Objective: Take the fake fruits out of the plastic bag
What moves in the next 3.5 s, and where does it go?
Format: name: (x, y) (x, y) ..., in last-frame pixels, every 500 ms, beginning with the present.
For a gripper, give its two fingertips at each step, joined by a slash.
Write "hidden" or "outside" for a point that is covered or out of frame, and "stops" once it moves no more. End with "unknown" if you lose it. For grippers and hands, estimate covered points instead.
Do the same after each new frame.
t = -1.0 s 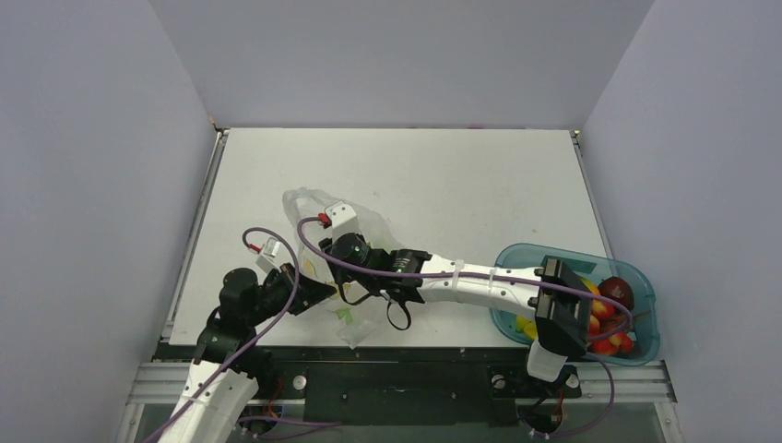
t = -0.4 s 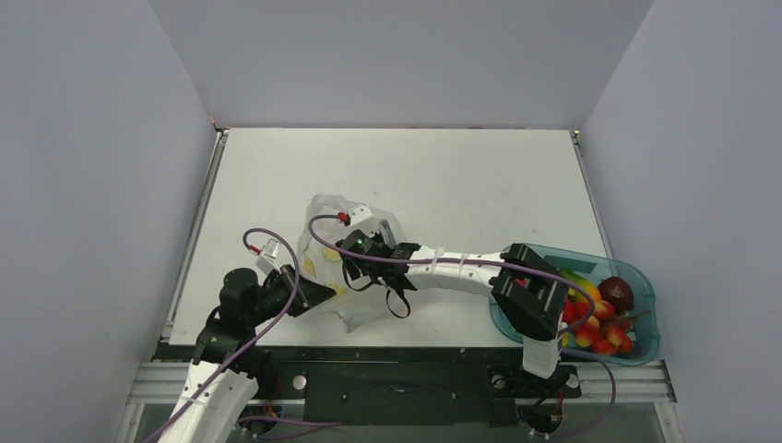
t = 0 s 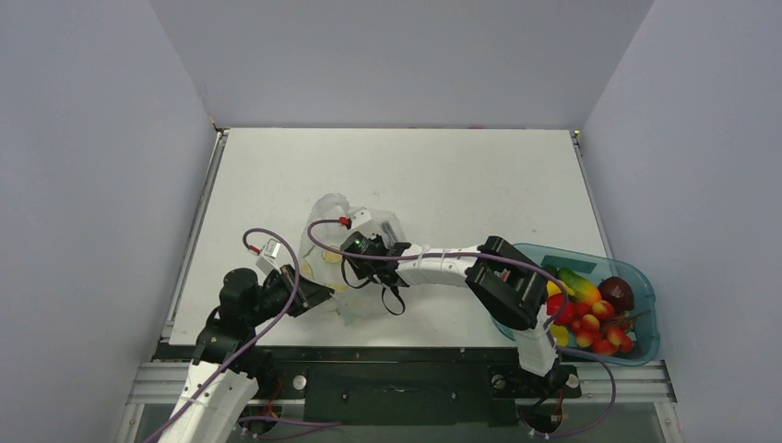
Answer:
clear plastic bag with lemon print: (351, 258) (348, 260) (346, 261) (343, 251) (336, 231) (333, 211) (332, 204) (332, 204)
green fake starfruit: hidden hidden (351, 257) (369, 242) (428, 239) (495, 271) (511, 290) (510, 307)
robot's left gripper: (334, 291)/(334, 291) (335, 295)/(335, 295) (337, 299)/(337, 299) (334, 293)/(334, 293) (317, 253)/(317, 253) (292, 233)/(300, 227) (276, 233)/(296, 221) (259, 208)/(284, 200)
robot's right gripper: (365, 261)/(388, 251) (362, 257)/(378, 250) (339, 247)/(356, 241) (318, 252)/(332, 246) (427, 220)/(443, 220) (508, 248)/(525, 257) (514, 274)/(530, 285) (512, 261)/(541, 282)

